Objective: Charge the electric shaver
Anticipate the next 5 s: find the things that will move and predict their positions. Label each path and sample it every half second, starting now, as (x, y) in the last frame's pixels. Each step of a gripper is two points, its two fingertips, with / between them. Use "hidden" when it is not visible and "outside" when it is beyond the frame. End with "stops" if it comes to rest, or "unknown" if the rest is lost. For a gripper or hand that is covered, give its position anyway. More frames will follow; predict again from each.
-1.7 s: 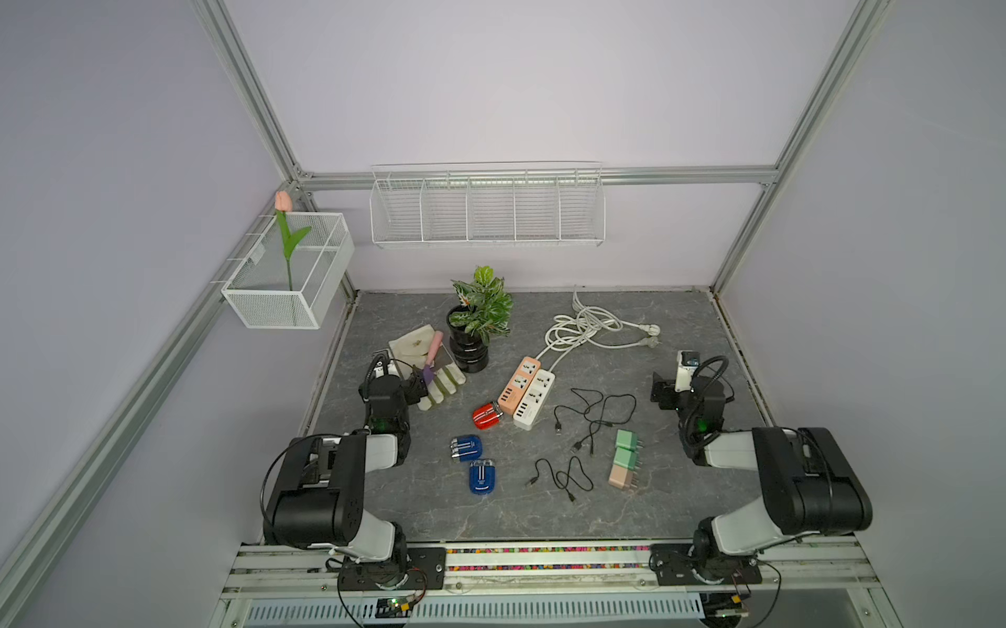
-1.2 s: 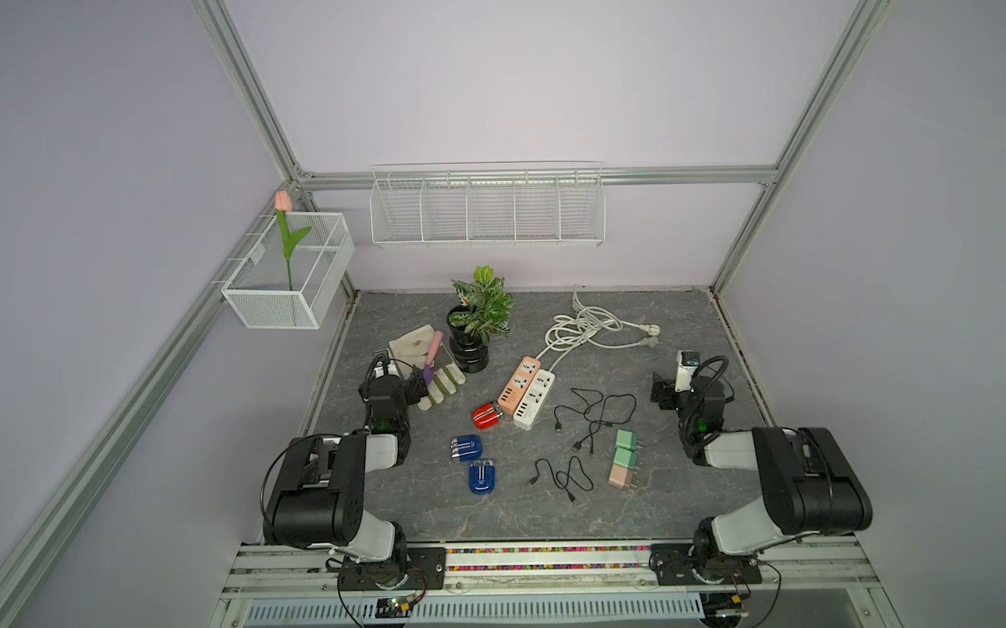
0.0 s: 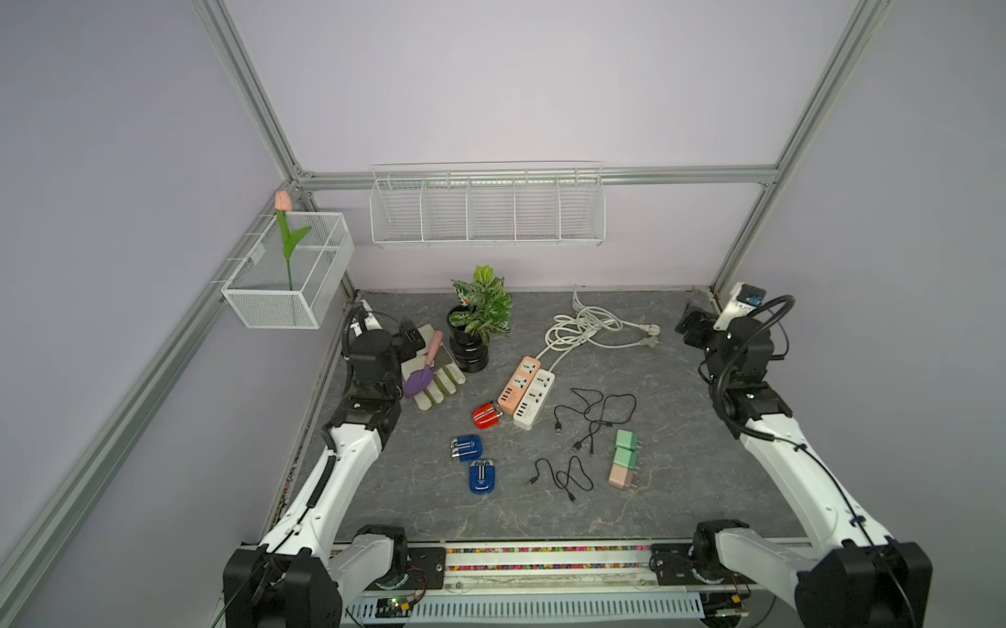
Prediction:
black charging cable: (604, 418) (604, 418) (604, 418) (604, 418) (604, 416) (607, 409) (605, 405) (600, 402) (596, 400) (594, 399) (589, 385)
robot's left gripper: (364, 336)/(405, 319) (394, 363)/(425, 335) (447, 398)/(465, 381) (485, 402)/(501, 390) (490, 402)/(504, 392) (507, 392)/(520, 386) (562, 400)/(576, 400) (574, 405)/(591, 411) (579, 406)/(595, 414) (586, 411)/(590, 412) (597, 384)/(598, 384)
robot's right gripper: (688, 303)/(726, 315) (678, 333)/(711, 353) (624, 385)/(648, 396) (599, 402)/(617, 411) (605, 404)/(607, 404) (616, 380)/(617, 380) (612, 370)/(613, 371) (596, 368)/(597, 369) (586, 371)/(587, 372) (588, 367)/(589, 367) (592, 344)/(610, 359)

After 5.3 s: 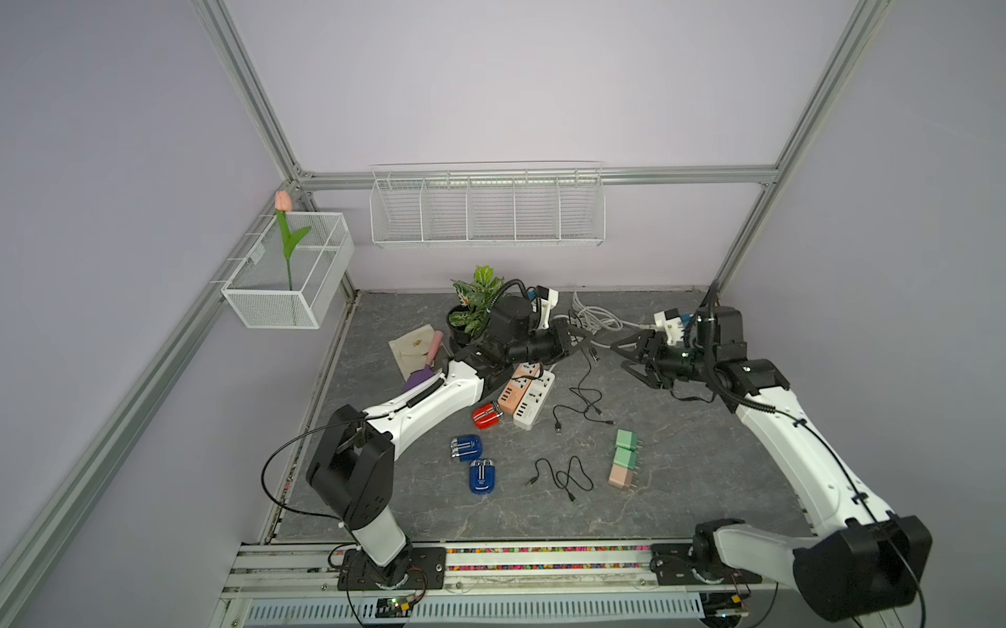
black charging cable: (585, 372) (563, 349) (561, 349) (560, 349) (558, 354) (558, 355) (558, 356) (556, 361) (556, 368) stops
robot's left gripper: (592, 338)/(593, 338) (594, 322)/(594, 322) (595, 318)/(595, 318) (591, 318)/(591, 318) (590, 321)/(594, 312) (592, 321)/(593, 316) (591, 318)/(592, 316) (578, 318)/(578, 317) (568, 339)/(569, 337) (564, 350)/(565, 348) (567, 350)/(567, 348)
robot's right gripper: (611, 347)/(622, 364) (606, 340)/(607, 356) (600, 334)/(600, 344) (601, 331)/(601, 333) (599, 319)/(599, 320) (598, 320)/(598, 321) (597, 317)/(598, 327) (628, 381)/(634, 402) (629, 402)/(635, 426) (610, 371)/(613, 395) (579, 336)/(579, 354)

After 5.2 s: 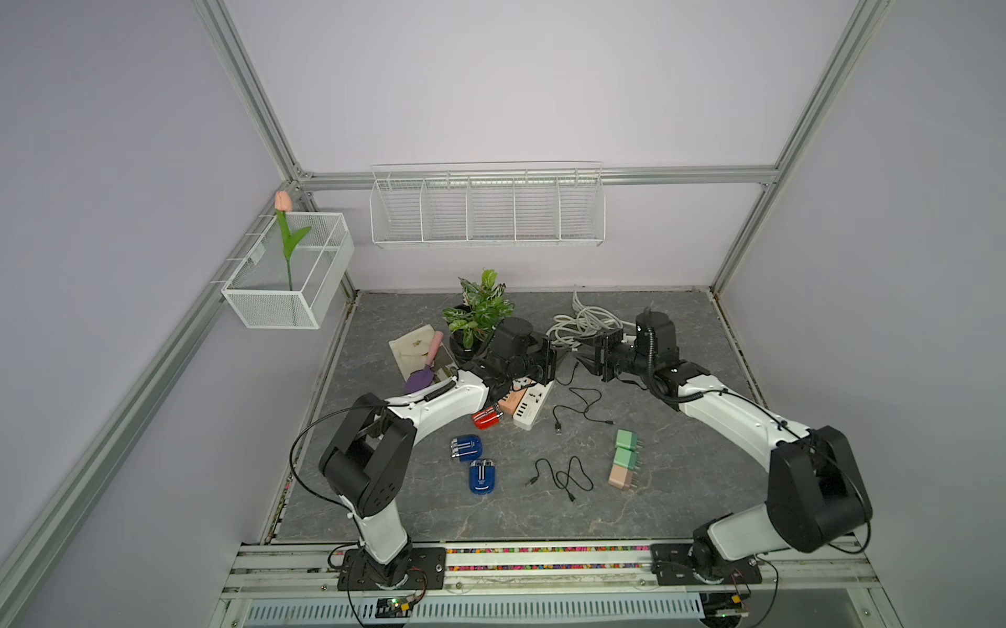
green USB charger: (626, 440) (626, 440) (626, 440) (626, 440) (626, 440) (626, 440) (626, 440) (625, 438) (624, 435) (623, 432) (616, 399)
robot's left gripper: (568, 351)/(568, 349) (570, 350)/(570, 348) (572, 349)/(573, 347) (582, 345)/(583, 340) (587, 343)/(587, 340) (586, 342)/(587, 340) (582, 345)/(582, 343) (582, 347)/(582, 345) (581, 347)/(582, 346) (580, 350)/(580, 348) (574, 351)/(574, 350)
robot's right gripper: (575, 338)/(574, 353) (573, 342)/(573, 354) (575, 345)/(575, 347) (586, 340)/(586, 342) (586, 337)/(586, 339) (590, 331)/(590, 345) (618, 395)/(621, 421) (625, 423)/(629, 449) (625, 421)/(629, 446) (622, 423)/(626, 443) (625, 388)/(629, 405)

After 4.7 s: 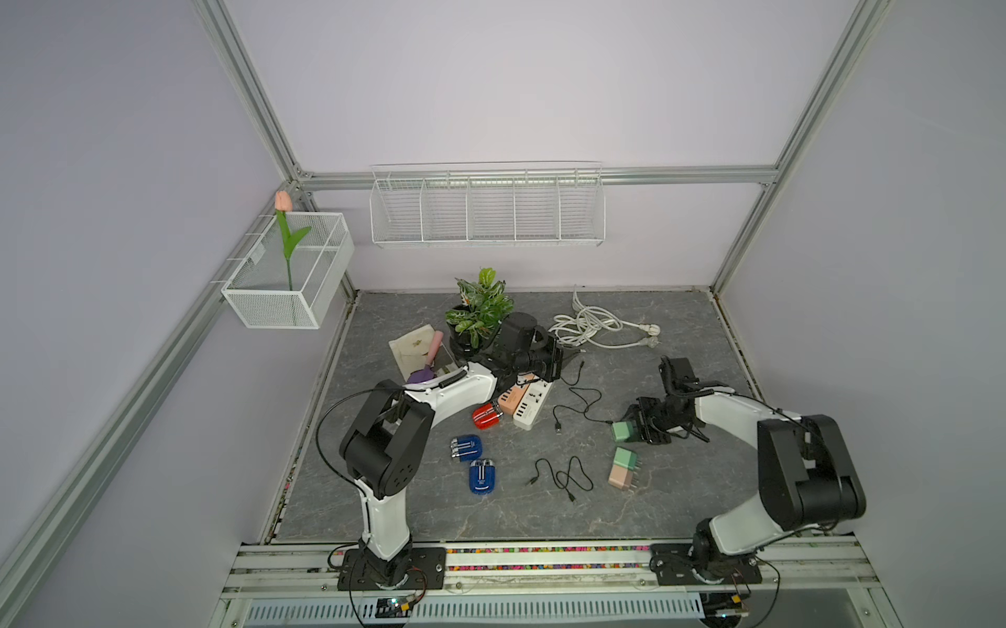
green USB charger: (623, 430) (612, 378) (600, 343) (593, 339) (592, 339) (590, 338) (589, 339) (589, 338) (595, 339) stops
robot's left gripper: (578, 352)/(578, 351) (572, 347)/(572, 345) (578, 337)/(578, 335) (578, 335)/(578, 333) (578, 336)/(578, 334) (579, 336)/(579, 334) (579, 338)/(579, 336) (580, 336)/(580, 334) (579, 352)/(588, 329) (584, 350)/(598, 341) (590, 345)/(599, 342)
robot's right gripper: (623, 424)/(626, 439) (625, 353)/(626, 369) (603, 330)/(600, 345) (597, 329)/(594, 343) (596, 330)/(593, 344) (595, 328)/(591, 342) (593, 330)/(591, 345) (591, 329)/(589, 344) (597, 330)/(596, 346) stops

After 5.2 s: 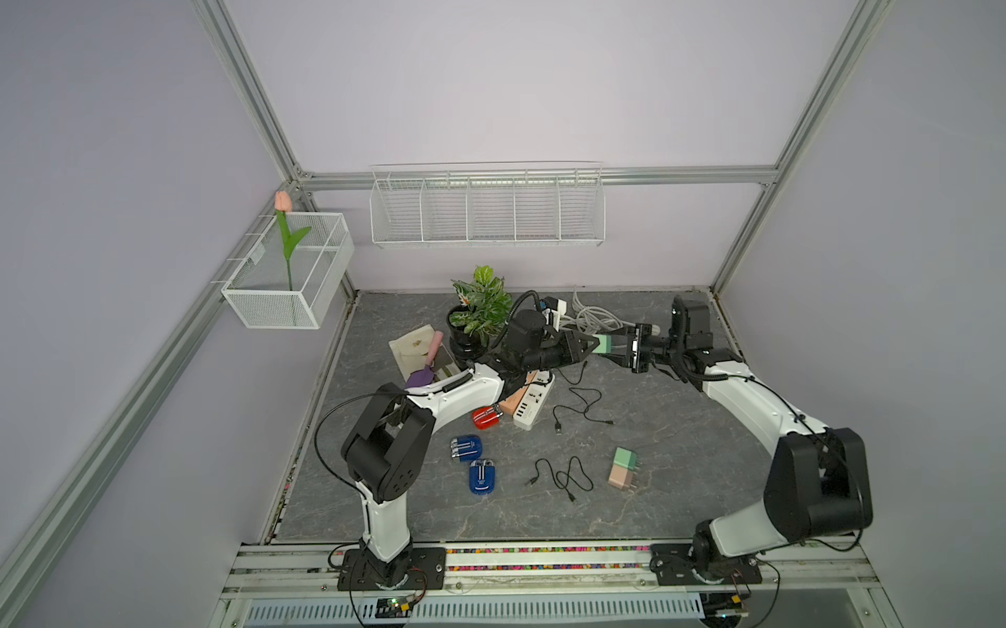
black charging cable: (567, 371) (566, 371) (549, 365) hidden (503, 355) (506, 359) stops
green USB charger: (602, 344) (601, 345) (585, 333) (524, 301) hidden hidden (530, 367) stops
robot's left gripper: (592, 345)/(599, 343) (593, 346)/(599, 343) (576, 335)/(584, 332) (516, 300)/(526, 297) (503, 335)/(513, 337) (523, 359)/(532, 362) stops
robot's right gripper: (600, 335)/(599, 352) (599, 324)/(596, 359) (606, 322)/(608, 361) (612, 317)/(623, 353) (609, 321)/(624, 355) (599, 331)/(619, 359) stops

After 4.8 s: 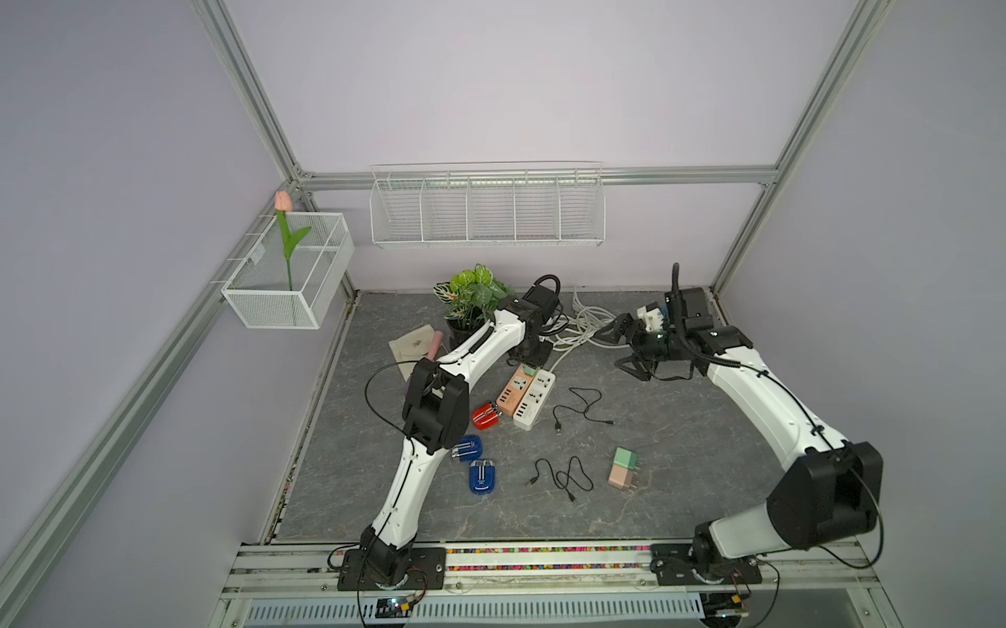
black charging cable: (512, 355) (514, 355) (519, 357) (517, 360) (507, 368) (499, 341) (490, 345) (491, 346) (493, 347) (495, 353) (499, 363)
robot's left gripper: (530, 360)/(538, 364) (532, 361)/(539, 364) (538, 365)/(547, 368) (536, 367)/(559, 371) (539, 371)/(564, 372) (470, 350)/(480, 338) (444, 374)/(441, 361) (467, 379)/(462, 364) (459, 378)/(455, 371) (460, 373)/(459, 372) (473, 379)/(473, 379)
robot's right gripper: (595, 336)/(615, 363) (595, 338)/(615, 365) (594, 338)/(615, 366) (595, 338)/(616, 366) (595, 338)/(617, 365) (580, 344)/(604, 360) (563, 358)/(589, 359) (563, 356)/(590, 357) (564, 356)/(590, 357) (564, 357)/(590, 358) (538, 363)/(559, 368)

